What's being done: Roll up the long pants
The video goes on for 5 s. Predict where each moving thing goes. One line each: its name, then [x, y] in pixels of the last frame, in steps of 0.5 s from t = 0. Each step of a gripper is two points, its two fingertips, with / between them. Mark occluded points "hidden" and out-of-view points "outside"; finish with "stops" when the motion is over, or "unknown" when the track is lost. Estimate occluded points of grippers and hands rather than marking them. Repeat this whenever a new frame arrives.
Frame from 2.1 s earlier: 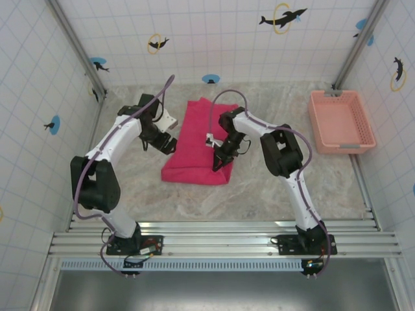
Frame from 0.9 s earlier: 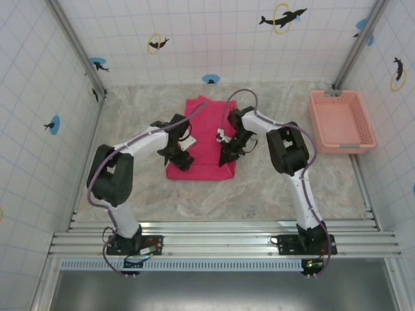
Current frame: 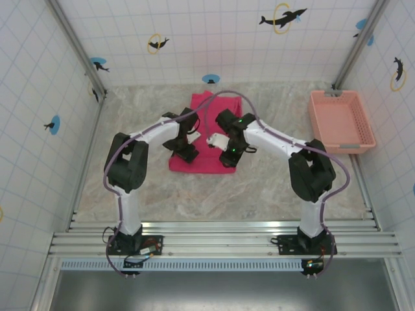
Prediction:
pink long pants: [209, 134] [209, 134] [209, 134] [206, 143] [204, 150] [206, 146] [208, 143] [209, 139] [208, 135] [206, 136] [207, 148]
robot's left gripper: [173, 150]/[190, 162] [173, 150]/[189, 161] [173, 149]/[189, 162] [160, 137]/[178, 147] [155, 127]/[173, 138] [173, 136]/[190, 148] [175, 148]/[192, 158] [175, 148]/[191, 158] [175, 147]/[191, 158] [169, 146]/[185, 155] [155, 126]/[173, 134]
robot's right gripper: [226, 165]/[232, 155] [223, 179]/[225, 167] [218, 170]/[219, 165] [213, 181]/[213, 179] [216, 167]/[217, 167] [216, 162]/[217, 162] [223, 154]/[229, 151] [212, 185]/[214, 169] [215, 175]/[217, 159] [212, 160]/[213, 157] [203, 177]/[204, 176]

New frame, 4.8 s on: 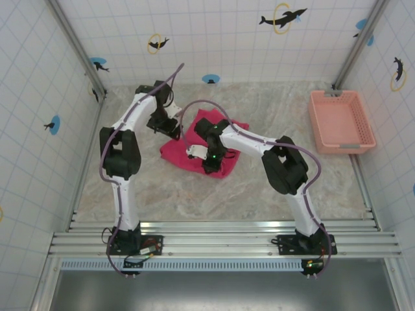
pink long pants: [206, 144] [209, 156] [219, 156] [220, 156] [221, 155] [222, 154] [223, 151] [219, 154] [217, 160] [220, 171] [222, 176]
robot's left gripper: [161, 132]/[178, 140] [155, 123]/[173, 131] [164, 126]/[181, 136] [187, 137]/[201, 151] [187, 143]/[201, 156] [187, 144]/[201, 156] [187, 145]/[201, 156] [186, 145]/[201, 155] [170, 131]/[186, 142] [166, 128]/[182, 140] [184, 134]/[199, 147]
robot's right gripper: [208, 173]/[208, 171] [209, 157]/[210, 157] [221, 174]/[222, 175] [222, 173]/[223, 174] [228, 171]/[237, 170] [219, 191]/[226, 175] [221, 183]/[224, 168] [223, 172]/[224, 166] [211, 179]/[214, 175] [217, 172]/[219, 173] [223, 180]/[225, 181]

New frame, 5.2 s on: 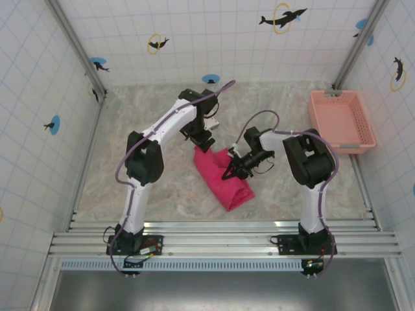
pink long pants: [222, 178] [225, 176] [227, 175] [227, 175] [227, 175] [228, 172] [229, 169] [227, 163] [227, 158] [241, 150] [275, 129]
robot's left gripper: [189, 138]/[205, 152] [200, 150]/[215, 163] [202, 152]/[217, 164] [202, 153]/[217, 165] [202, 154]/[217, 165] [202, 154]/[217, 165] [203, 150]/[219, 160] [190, 138]/[207, 143] [167, 123]/[185, 124] [168, 130]/[186, 130] [170, 137]/[188, 137]
robot's right gripper: [224, 179]/[226, 181] [228, 175]/[234, 179] [242, 165]/[253, 158] [232, 195]/[239, 179] [226, 200]/[232, 181] [227, 188]/[231, 170] [231, 178]/[234, 169] [224, 171]/[229, 166] [223, 164]/[228, 163] [237, 149]/[242, 151] [266, 112]/[271, 115]

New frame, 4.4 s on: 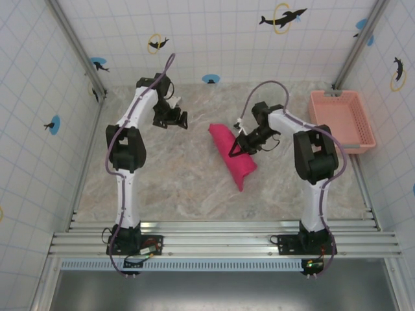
pink long pants: [234, 155] [268, 133] [302, 111] [327, 100] [337, 104] [348, 108] [340, 117] stops
robot's left gripper: [168, 128]/[186, 128] [169, 137]/[187, 136] [169, 139]/[187, 138] [168, 142]/[186, 141] [170, 142]/[188, 142] [168, 142]/[187, 143] [167, 143]/[186, 143] [167, 147]/[186, 147] [166, 147]/[185, 148] [152, 139]/[172, 147] [149, 136]/[168, 145]
robot's right gripper: [230, 156]/[235, 156] [258, 122]/[264, 124] [311, 99]/[317, 104] [322, 99]/[329, 104] [341, 97]/[348, 103] [348, 107]/[355, 113] [340, 118]/[348, 123] [332, 122]/[342, 127] [332, 122]/[352, 135] [314, 139]/[337, 148] [289, 143]/[313, 143]

